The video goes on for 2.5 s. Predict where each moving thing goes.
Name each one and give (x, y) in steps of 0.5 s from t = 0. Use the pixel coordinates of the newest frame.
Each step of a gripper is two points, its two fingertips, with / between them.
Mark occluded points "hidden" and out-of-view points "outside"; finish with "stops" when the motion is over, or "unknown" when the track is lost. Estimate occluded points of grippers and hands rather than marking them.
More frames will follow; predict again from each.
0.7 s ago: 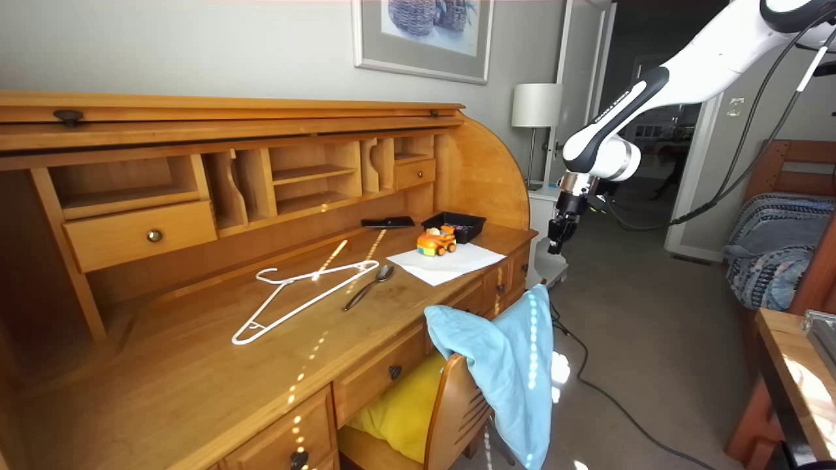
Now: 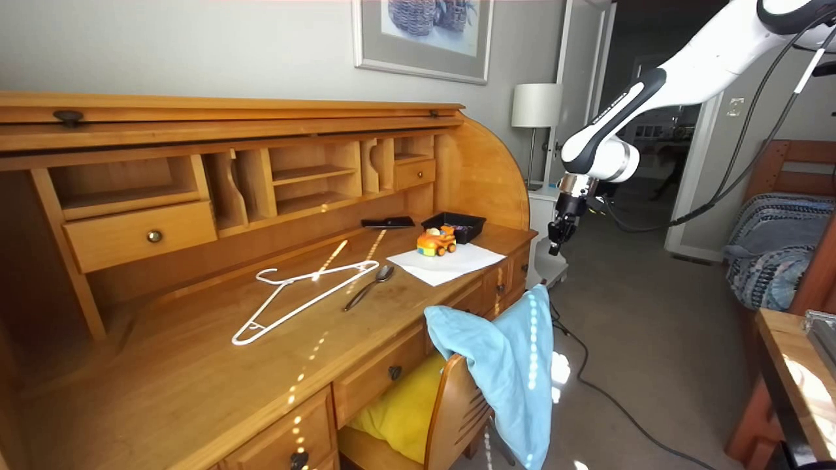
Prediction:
gripper: (555, 254)/(555, 255) (528, 237)/(527, 237) (513, 235)/(509, 235) (552, 245)/(542, 245) (535, 230)/(522, 229) (529, 226)/(517, 225)

